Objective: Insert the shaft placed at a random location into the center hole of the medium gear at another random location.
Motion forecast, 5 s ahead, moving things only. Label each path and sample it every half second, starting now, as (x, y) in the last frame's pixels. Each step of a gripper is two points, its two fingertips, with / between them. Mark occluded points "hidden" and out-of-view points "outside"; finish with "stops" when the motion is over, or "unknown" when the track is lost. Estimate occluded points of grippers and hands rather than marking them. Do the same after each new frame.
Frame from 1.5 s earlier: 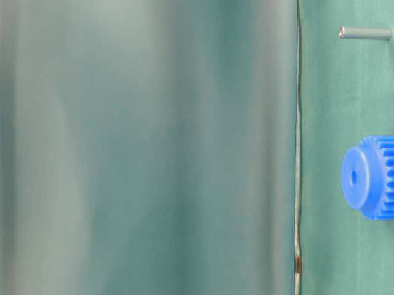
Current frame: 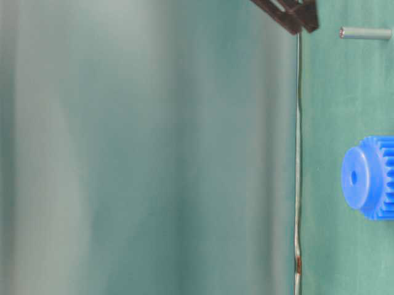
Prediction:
silver metal shaft: (366, 33) (366, 33) (366, 33) (356, 35) (330, 40) (305, 46) (300, 83) (301, 129) (306, 176) (312, 178) (323, 179)
black robot gripper: (313, 29)/(297, 32) (324, 34)/(314, 35) (336, 39)/(330, 38) (333, 44)/(331, 42) (308, 49)/(306, 46) (282, 54)/(281, 51) (277, 91)/(276, 88) (278, 137)/(277, 133) (282, 184)/(281, 180) (289, 186)/(288, 182) (300, 191)/(298, 186)

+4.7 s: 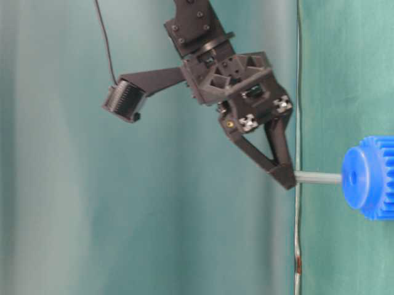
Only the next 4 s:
silver metal shaft: (315, 178) (328, 181) (328, 181) (319, 182) (326, 180) (348, 178) (369, 177) (371, 176) hidden
black robot gripper: (292, 186)/(291, 182) (305, 194)/(303, 189) (305, 195)/(303, 191) (294, 193)/(293, 188) (303, 191)/(301, 186) (326, 188)/(324, 184) (347, 187)/(344, 183) (350, 187)/(347, 183) (357, 192)/(340, 180)

